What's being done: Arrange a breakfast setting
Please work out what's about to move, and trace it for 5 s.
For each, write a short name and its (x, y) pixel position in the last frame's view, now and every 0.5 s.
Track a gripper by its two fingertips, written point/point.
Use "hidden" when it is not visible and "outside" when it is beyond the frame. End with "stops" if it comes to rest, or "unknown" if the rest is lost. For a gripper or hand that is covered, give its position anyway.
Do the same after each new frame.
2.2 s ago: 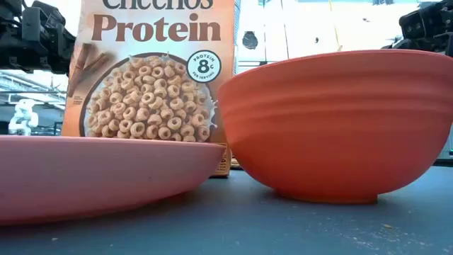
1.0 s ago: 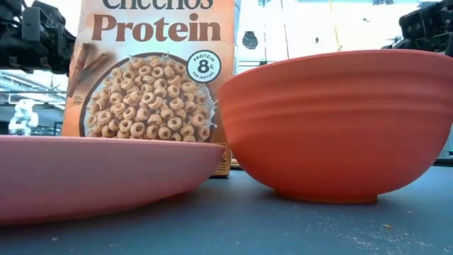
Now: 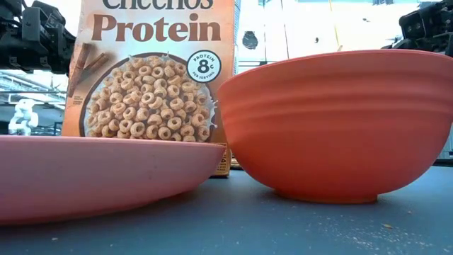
robot's left gripper: (117, 59)/(113, 53) (117, 58)/(113, 52) (117, 59)/(112, 51) (119, 62)/(110, 47) (119, 51)/(108, 33) (103, 44)/(86, 19) (66, 49)/outside (70, 50)/outside (89, 76)/(44, 35) (108, 87)/(68, 51) (121, 81)/(81, 46)

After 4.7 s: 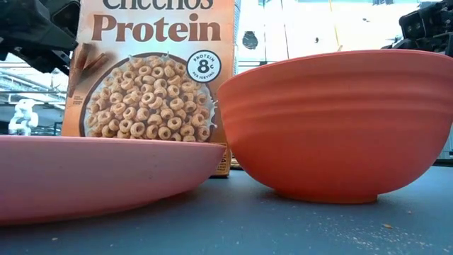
Cheerios Protein cereal box: (152, 76) (152, 76) (152, 76) (152, 76) (152, 76) (152, 76) (152, 76) (154, 76) (154, 73) (157, 63) (159, 52)
robot's left gripper: (115, 85)/(75, 51) (121, 81)/(81, 46) (120, 82)/(82, 44) (119, 84)/(81, 47) (119, 84)/(82, 45) (124, 86)/(95, 49) (123, 86)/(94, 52) (117, 78)/(104, 62) (113, 73)/(109, 67) (115, 62)/(114, 61) (119, 51)/(118, 51)

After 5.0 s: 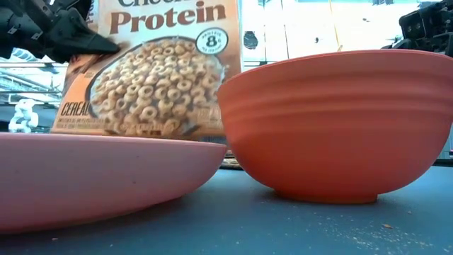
Cheerios Protein cereal box: (159, 52) (159, 28) (157, 1) (163, 0) (165, 5) (172, 4) (171, 31) (174, 40) stops
robot's left gripper: (119, 51)/(118, 51) (118, 21)/(118, 21) outside outside (131, 3)/(131, 3) outside (136, 31)/(136, 30) (141, 35)/(141, 34) (142, 37)/(142, 36) (143, 36)/(143, 35) (148, 30)/(148, 29)
robot's right gripper: (356, 72)/(356, 72) (356, 72)/(356, 72) (355, 47)/(355, 47) outside (361, 5)/(357, 13) outside/(347, 3) outside outside outside outside outside

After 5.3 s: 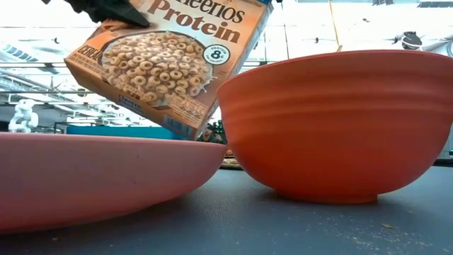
Cheerios Protein cereal box: (175, 41) (177, 39) (178, 36) (179, 26) (186, 8) (198, 0) (209, 0) stops
robot's left gripper: (149, 28)/(149, 27) (151, 25)/(150, 24) (151, 27)/(150, 22) (152, 29)/(148, 15) (140, 6)/outside (126, 2)/outside (99, 42)/(93, 30) (108, 44)/(104, 33) (124, 50)/(117, 33) (145, 45)/(139, 26) (156, 31)/(149, 9)

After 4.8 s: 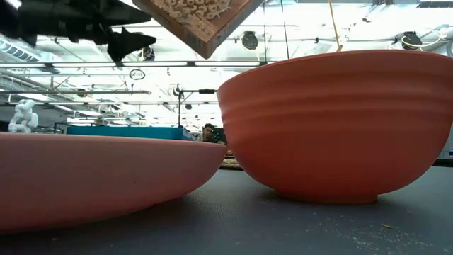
Cheerios Protein cereal box: (212, 0) (204, 0) (191, 0) (183, 0) (180, 0) (179, 0) (179, 0) (179, 0) (178, 0) (176, 0) (172, 0)
robot's left gripper: (157, 39)/(151, 18) (158, 27)/(152, 4) (156, 20)/outside (154, 13)/outside (153, 11)/outside (151, 6)/outside (151, 5)/outside (151, 5)/outside outside outside outside

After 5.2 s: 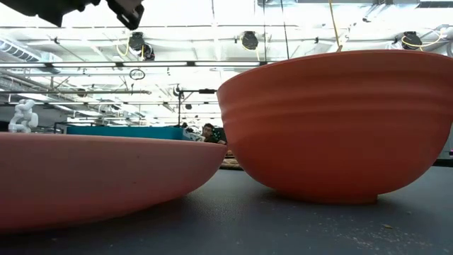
Cheerios Protein cereal box: (170, 0) (159, 0) (162, 0) (170, 0) (185, 0) (193, 2) (195, 1) (197, 6) (199, 6) (201, 0) (195, 0)
robot's left gripper: outside (132, 4)/outside (121, 6)/outside outside (124, 8)/outside (126, 13)/outside (123, 3)/outside (125, 12)/outside (124, 8)/outside (129, 0)/outside (126, 0)/outside

